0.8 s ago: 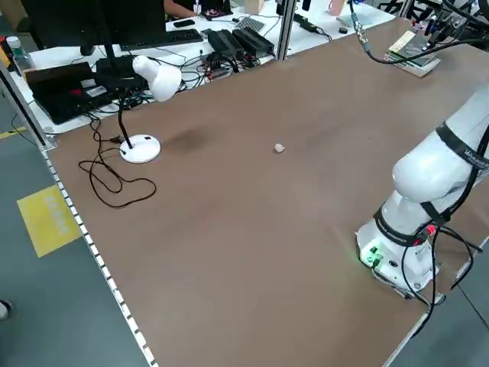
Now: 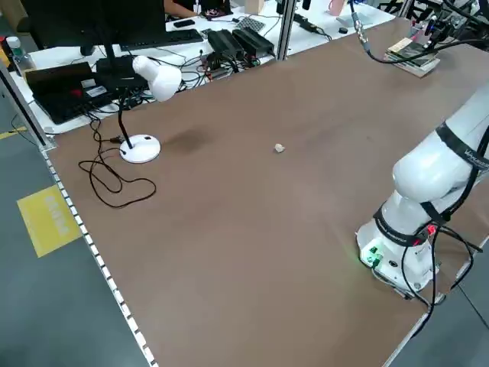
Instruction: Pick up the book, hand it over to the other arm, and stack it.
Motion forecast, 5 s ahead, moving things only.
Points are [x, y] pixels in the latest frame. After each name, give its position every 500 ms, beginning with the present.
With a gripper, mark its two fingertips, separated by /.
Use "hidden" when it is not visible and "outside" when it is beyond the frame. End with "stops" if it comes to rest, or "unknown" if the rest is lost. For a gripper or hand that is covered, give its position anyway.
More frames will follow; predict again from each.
robot gripper: [424, 50]/[426, 34] [427, 48]/[427, 32] [429, 47]/[425, 30] [431, 46]/[423, 28] [427, 33]/[417, 23] [424, 16]/[413, 10] outside outside outside outside outside

